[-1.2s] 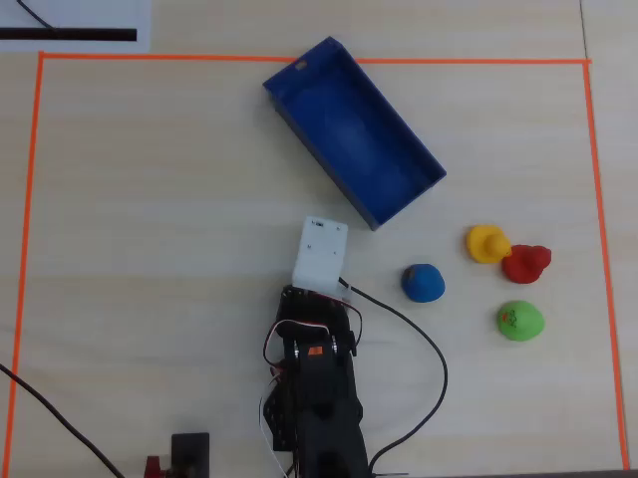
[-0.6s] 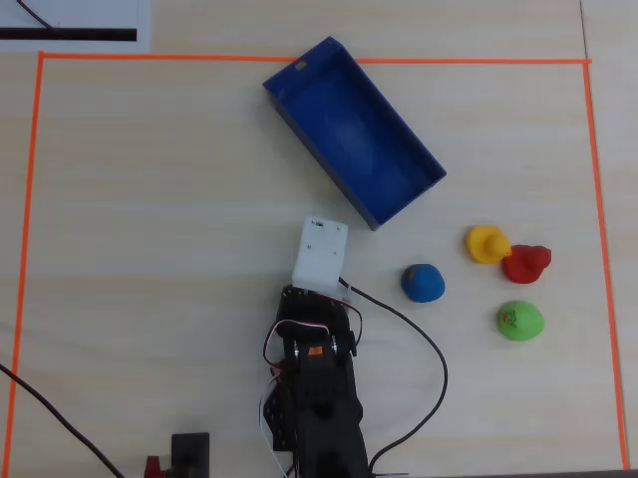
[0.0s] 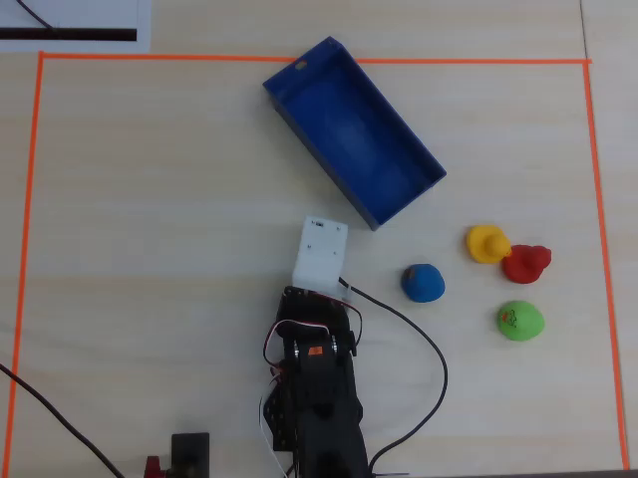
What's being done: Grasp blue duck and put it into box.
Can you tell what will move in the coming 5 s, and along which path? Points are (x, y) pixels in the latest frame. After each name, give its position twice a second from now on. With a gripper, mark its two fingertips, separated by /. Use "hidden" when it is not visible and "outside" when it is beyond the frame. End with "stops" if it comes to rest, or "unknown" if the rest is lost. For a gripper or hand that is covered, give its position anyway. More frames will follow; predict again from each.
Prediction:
blue duck: (424, 283) (424, 283) hidden hidden (424, 283) (424, 280) hidden hidden hidden (354, 157) (354, 157)
black robot gripper: (318, 297)/(323, 298) (381, 267)/(389, 271) (399, 255)/(418, 280) (418, 243)/(447, 289) (408, 247)/(440, 292) (410, 255)/(433, 290) (425, 258)/(444, 285) (402, 239)/(423, 263) (369, 216)/(395, 236) (337, 192)/(366, 209) (328, 221)/(350, 233)

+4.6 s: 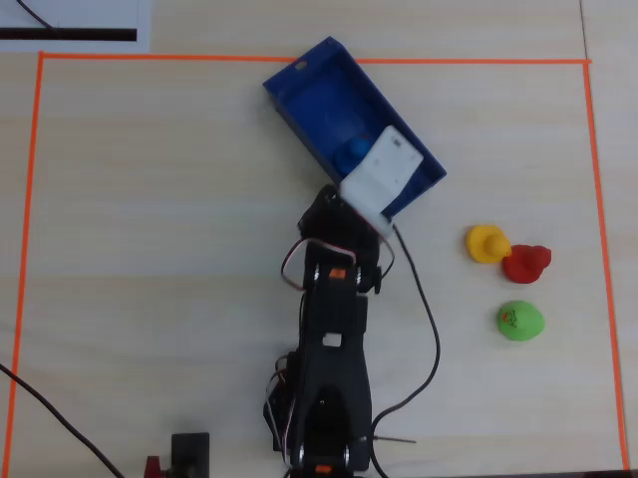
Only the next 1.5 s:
black robot gripper: (330, 187)/(360, 204) (327, 229)/(347, 240) (324, 271)/(335, 276) (322, 297)/(327, 298)

